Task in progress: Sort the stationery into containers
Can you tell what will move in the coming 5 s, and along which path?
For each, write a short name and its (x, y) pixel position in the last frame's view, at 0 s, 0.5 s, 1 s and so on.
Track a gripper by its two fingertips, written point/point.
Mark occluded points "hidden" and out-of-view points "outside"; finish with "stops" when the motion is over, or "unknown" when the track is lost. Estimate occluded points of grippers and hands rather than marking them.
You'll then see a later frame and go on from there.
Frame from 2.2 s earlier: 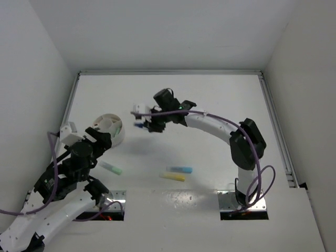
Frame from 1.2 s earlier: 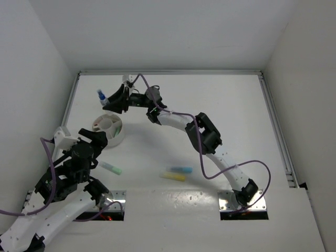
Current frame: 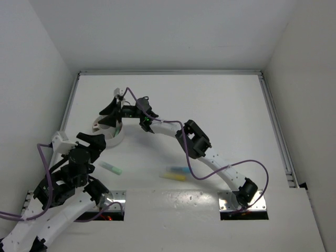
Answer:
blue-capped spray bottle: hidden (112, 116) (122, 102) (122, 102) (122, 102) (122, 102) (122, 102) hidden hidden hidden hidden
white round organizer: (109, 130) (114, 123) (123, 110) stops
green highlighter: (111, 168) (111, 168) (111, 168) (111, 168) (111, 168) (111, 168) (112, 164) hidden hidden hidden (112, 106)
robot's left gripper: (92, 145)/(103, 134) (102, 141)/(108, 135) (116, 158)/(129, 144) (110, 165)/(120, 150) (111, 171)/(117, 160) (111, 171)/(116, 163) (112, 168)/(115, 164) (116, 113)/(120, 111) (109, 108)/(113, 105) (110, 112)/(113, 109) (111, 111)/(114, 109)
robot's right gripper: (99, 122)/(100, 114) (102, 109)/(103, 107) (152, 94)/(160, 82) (159, 116)/(164, 110) (169, 120)/(172, 114) (174, 120)/(178, 114) (176, 116)/(180, 111) (181, 119)/(181, 119) (183, 120)/(183, 120) (182, 121)/(182, 121) (183, 124)/(183, 124)

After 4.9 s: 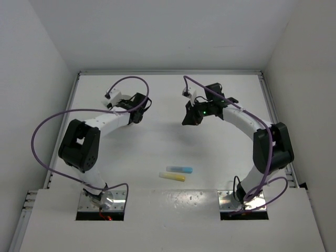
green highlighter: (112, 107) (113, 105) (113, 106) (113, 108) (113, 108) hidden hidden (118, 114) stops
robot's left gripper: (111, 112)/(114, 109) (112, 109)/(115, 106) (112, 111)/(115, 108) (112, 113)/(115, 110) (110, 115)/(115, 110) (108, 108)/(110, 105) (132, 136)/(138, 130) (138, 144)/(153, 136) (102, 131)/(120, 123) (96, 130)/(116, 123) (91, 130)/(111, 123)
robot's right gripper: (183, 123)/(183, 123) (183, 125)/(183, 125) (182, 126)/(182, 126) (182, 126)/(182, 125) (182, 125)/(182, 125) (182, 126)/(182, 126) (187, 120)/(187, 120) (186, 150)/(187, 141) (183, 168)/(182, 159) (188, 175)/(186, 166) (182, 168)/(182, 166)

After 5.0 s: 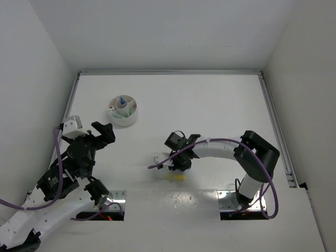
blue highlighter: (179, 169) hidden hidden (115, 104) (115, 105) (115, 107) (116, 111) hidden hidden (118, 115) (118, 115)
robot's left gripper: (91, 130)/(111, 123) (89, 130)/(108, 123) (80, 133)/(98, 123) (77, 134)/(94, 124) (77, 134)/(94, 124) (76, 134)/(94, 124) (76, 135)/(93, 124) (76, 135)/(93, 124) (76, 135)/(93, 124) (92, 130)/(102, 125) (95, 125)/(114, 118)
robot's right gripper: (182, 168)/(182, 166) (150, 139)/(151, 136) (120, 116)/(121, 114) (116, 105)/(118, 103) (116, 107)/(117, 105) (116, 109)/(118, 107) (117, 113)/(119, 111) (117, 116)/(119, 110) (116, 115)/(119, 109) (146, 128)/(146, 125) (171, 174)/(169, 164)

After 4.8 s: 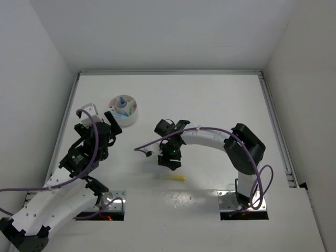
yellow highlighter: (172, 176) (172, 176) (172, 174) hidden hidden hidden (115, 108) (118, 111) stops
robot's left gripper: (95, 127)/(113, 120) (97, 124)/(115, 117) (96, 124)/(114, 117) (90, 124)/(109, 116) (79, 123)/(94, 110) (77, 128)/(93, 116) (77, 128)/(94, 117) (77, 128)/(94, 117) (77, 128)/(94, 117) (77, 128)/(94, 117) (82, 125)/(97, 116)
robot's right gripper: (173, 169)/(171, 160) (168, 178)/(166, 168) (164, 174)/(164, 170) (153, 158)/(153, 155) (120, 116)/(121, 113) (107, 89)/(109, 86) (111, 100)/(113, 98) (112, 107)/(113, 105) (114, 114)/(116, 108) (116, 118)/(118, 109) (116, 98)/(117, 95)

